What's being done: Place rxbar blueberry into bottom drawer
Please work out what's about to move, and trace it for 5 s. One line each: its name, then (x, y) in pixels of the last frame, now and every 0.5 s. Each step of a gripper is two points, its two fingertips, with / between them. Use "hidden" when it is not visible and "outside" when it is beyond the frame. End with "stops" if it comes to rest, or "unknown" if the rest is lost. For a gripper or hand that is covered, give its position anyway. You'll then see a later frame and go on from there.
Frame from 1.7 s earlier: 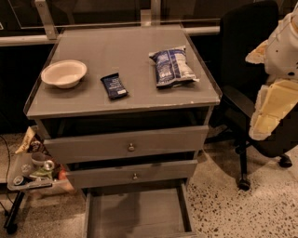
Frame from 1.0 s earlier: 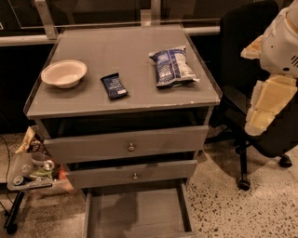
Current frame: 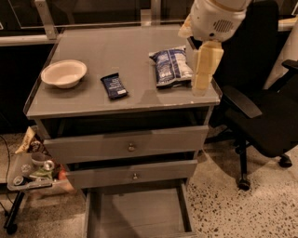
white gripper with yellow fingers: (198, 94)/(179, 35) (187, 89)/(167, 31) (167, 82)/(149, 27) (146, 74)/(130, 26) (134, 76)/(120, 33) (127, 82)/(116, 41) (123, 86)/(112, 47) (119, 90)/(109, 52) (115, 96)/(105, 59) (116, 99)/(105, 64) (117, 102)/(106, 69)

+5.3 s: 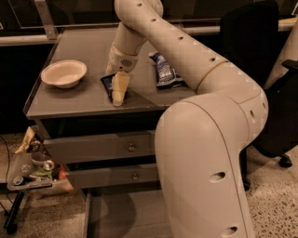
dark blue rxbar blueberry bar: (115, 87) (114, 89) (115, 90) (115, 91) (115, 91) (118, 89) (125, 85) (125, 97) (126, 99) (127, 119) (128, 149)
white gripper with yellow fingers: (117, 105)/(106, 73) (115, 103)/(106, 79) (114, 101)/(108, 84) (114, 101)/(109, 86) (114, 101)/(110, 86) (116, 99)/(112, 84) (121, 96)/(119, 81) (120, 109)/(118, 92) (122, 112)/(119, 95) (120, 131)/(120, 114) (118, 161)/(119, 144)

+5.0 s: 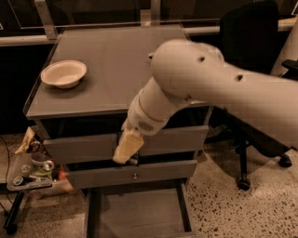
dark blue rxbar blueberry bar: (128, 149) (131, 161) (133, 172) (134, 181) (135, 190) (136, 194) (137, 191) (136, 195) (136, 196) (131, 200) (130, 203)
white gripper with yellow fingers: (118, 161)/(119, 144) (121, 173)/(122, 157) (123, 185)/(125, 169) (125, 192)/(127, 177) (126, 199)/(129, 185) (127, 202)/(130, 190) (129, 197)/(132, 187) (129, 200)/(132, 190) (128, 200)/(131, 192) (124, 203)/(127, 196) (123, 205)/(127, 198)

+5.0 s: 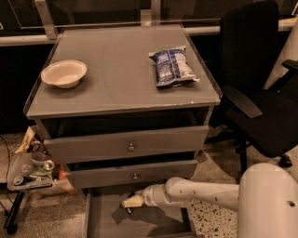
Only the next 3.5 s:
white gripper with yellow fingers: (123, 205)/(127, 198) (123, 206)/(127, 200) (123, 207)/(127, 201) (124, 207)/(127, 202) (125, 208)/(128, 204) stops

